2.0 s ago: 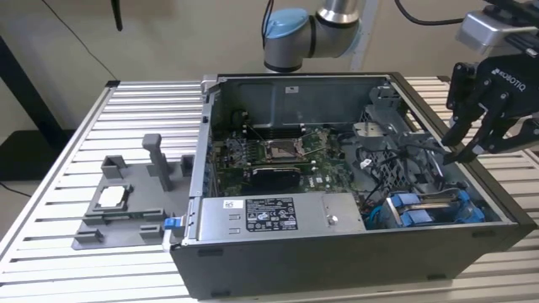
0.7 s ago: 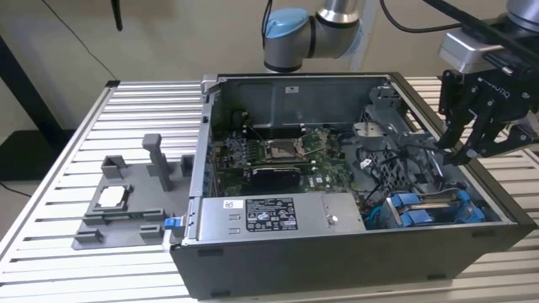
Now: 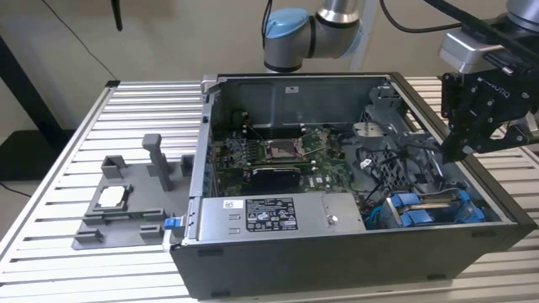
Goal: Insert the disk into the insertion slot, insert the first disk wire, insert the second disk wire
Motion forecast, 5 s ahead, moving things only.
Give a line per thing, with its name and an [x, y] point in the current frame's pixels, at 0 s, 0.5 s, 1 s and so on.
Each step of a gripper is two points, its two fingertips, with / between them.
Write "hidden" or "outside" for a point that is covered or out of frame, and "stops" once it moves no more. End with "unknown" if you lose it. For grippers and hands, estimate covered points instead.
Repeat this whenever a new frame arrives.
gripper: [445, 149]/[456, 162] [448, 153]/[453, 158] [451, 154]/[455, 159] [454, 156]/[458, 161] [456, 159]/[461, 164] [458, 163]/[463, 168] [458, 164]/[462, 169] [457, 166]/[461, 171] [455, 169]/[459, 174] [453, 172]/[457, 177] [449, 174]/[453, 179]

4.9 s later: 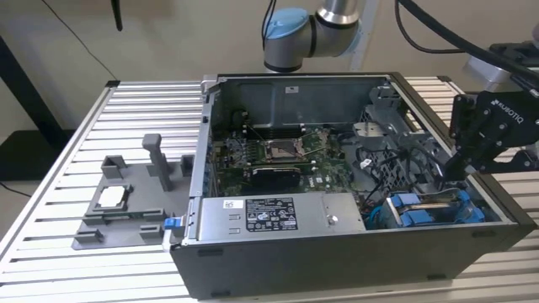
gripper: [450, 173]/[454, 178] [448, 176]/[451, 181] [447, 178]/[451, 183] [447, 179]/[450, 184] [445, 182]/[449, 187] [444, 185]/[448, 191] [444, 187]/[448, 192] stops

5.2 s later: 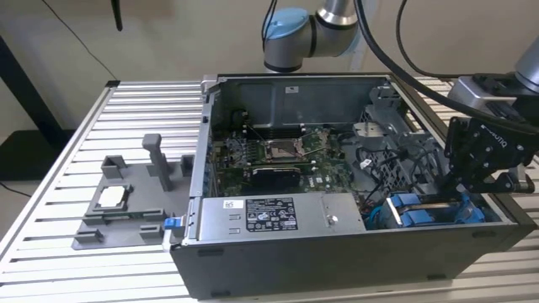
gripper: [444, 192]/[447, 197] [443, 192]/[446, 197] [443, 191]/[447, 198] [447, 182]/[454, 192] [451, 178]/[457, 188] [452, 176]/[458, 186] [453, 175]/[459, 185] [455, 170]/[462, 180] [460, 163]/[466, 173] [465, 155]/[472, 165] [466, 154]/[473, 164]

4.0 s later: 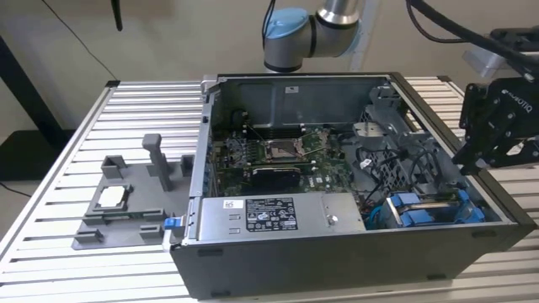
gripper: [460, 163]/[466, 173] [465, 155]/[472, 165] [466, 154]/[473, 164] [459, 154]/[466, 164] [450, 154]/[456, 164] [438, 153]/[445, 163] [422, 149]/[428, 158] [411, 141]/[416, 150] [407, 140]/[412, 149] [403, 140]/[408, 148] [400, 142]/[406, 150]

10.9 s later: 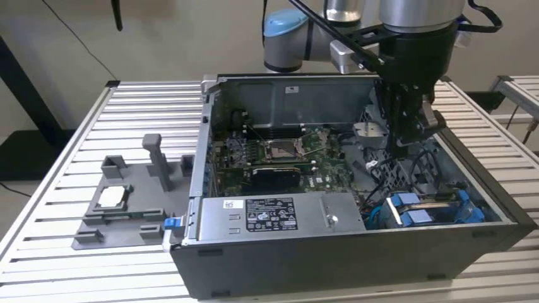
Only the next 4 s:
gripper: [396, 151]/[398, 154] [391, 150]/[395, 156] [390, 150]/[395, 156] [391, 152]/[396, 158] [392, 152]/[397, 158] [394, 154]/[396, 156] [394, 155]/[396, 157] [396, 159]/[398, 162] [398, 165]/[399, 168]

